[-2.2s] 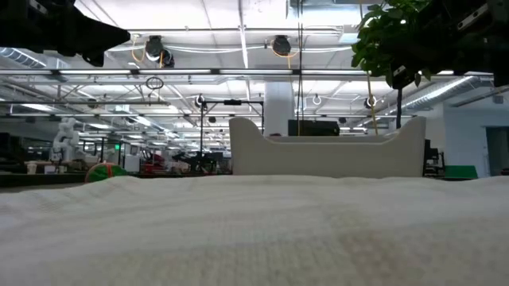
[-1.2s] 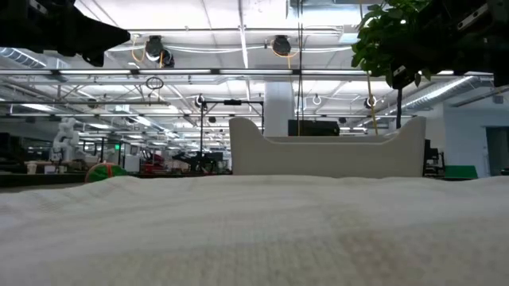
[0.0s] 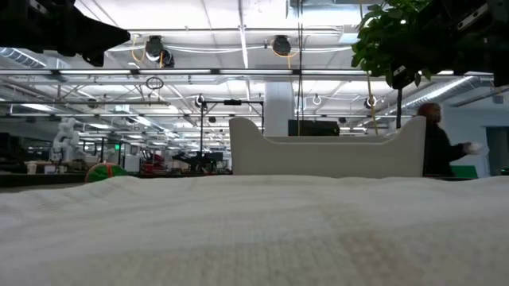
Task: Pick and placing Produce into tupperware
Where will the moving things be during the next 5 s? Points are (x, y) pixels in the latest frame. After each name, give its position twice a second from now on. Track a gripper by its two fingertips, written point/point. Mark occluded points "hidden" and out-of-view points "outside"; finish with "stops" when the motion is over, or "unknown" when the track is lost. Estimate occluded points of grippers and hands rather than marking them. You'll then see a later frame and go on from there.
robot's left gripper: (130, 37)/(129, 35) (130, 37)/(129, 35) (130, 37)/(129, 35) (130, 37)/(129, 35) (130, 37)/(129, 35) (130, 37)/(129, 35) (131, 19)/(129, 17) (133, 17)/(131, 15) (147, 35)/(146, 33) (146, 45)/(145, 44) (149, 52)/(147, 51)
robot's right gripper: (383, 52)/(383, 52) (383, 52)/(383, 52) (383, 52)/(383, 52) (383, 52)/(383, 52) (383, 52)/(382, 52) (383, 52)/(383, 52) (382, 51)/(382, 51) (382, 53)/(382, 53) (383, 42)/(383, 42) stops

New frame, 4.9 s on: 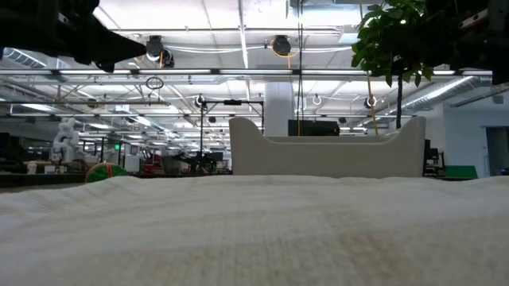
robot's left gripper: (148, 52)/(147, 50) (149, 42)/(147, 41) (162, 19)/(160, 17) outside (178, 4)/(176, 2) (181, 11)/(178, 9) (183, 30)/(180, 28) (160, 54)/(157, 52) (153, 63)/(149, 62) (157, 64)/(153, 63) (163, 60)/(159, 59)

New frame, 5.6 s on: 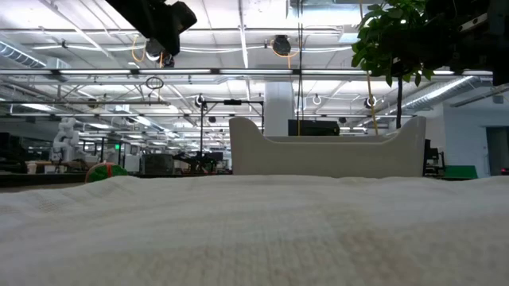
orange toy carrot: (106, 177) (106, 177) (106, 177) (106, 177) (106, 177) (108, 177) (109, 177) (113, 177) (134, 149) (154, 116) (176, 80)
robot's left gripper: (177, 55)/(152, 38) (184, 60)/(145, 47) (157, 121)/(109, 120) (141, 138)/(83, 136) (127, 168)/(65, 172) (141, 184)/(86, 193) (130, 186)/(79, 192) (127, 186)/(95, 189) (149, 157)/(121, 160) (168, 124)/(144, 123) (189, 84)/(171, 79)

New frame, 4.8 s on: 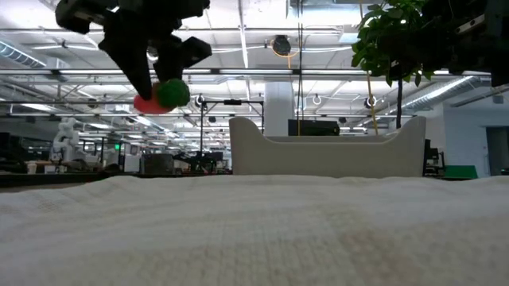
orange toy carrot: (161, 98) (197, 54) (213, 47) (229, 41) (257, 56) (285, 72) (306, 86) (316, 100) (319, 114) (323, 128) (322, 139)
robot's left gripper: (174, 103)/(152, 99) (210, 61)/(198, 54) (233, 51)/(229, 40) (240, 47)/(237, 35) (278, 52)/(278, 39) (309, 54)/(310, 42) (317, 102)/(314, 96) (326, 104)/(324, 97) (322, 126)/(318, 126) (336, 117)/(332, 115) (330, 144)/(331, 146)

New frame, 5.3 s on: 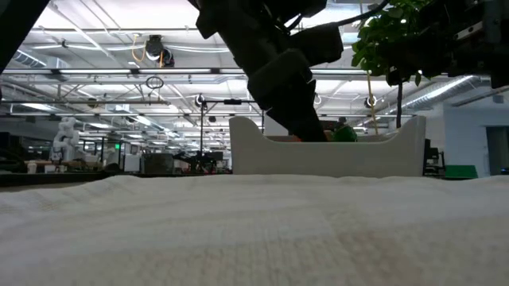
orange toy carrot: (317, 146) (311, 147) (305, 150) (299, 161) (299, 161) hidden hidden hidden hidden hidden hidden
robot's left gripper: (328, 148)/(329, 150) (326, 142)/(330, 147) (315, 151)/(320, 154) (317, 174)/(322, 180) (319, 174)/(325, 181) (328, 119)/(330, 120) (293, 105)/(293, 105) (299, 104)/(299, 104) (293, 69)/(293, 69) (256, 7)/(256, 7) (225, 32)/(225, 32)

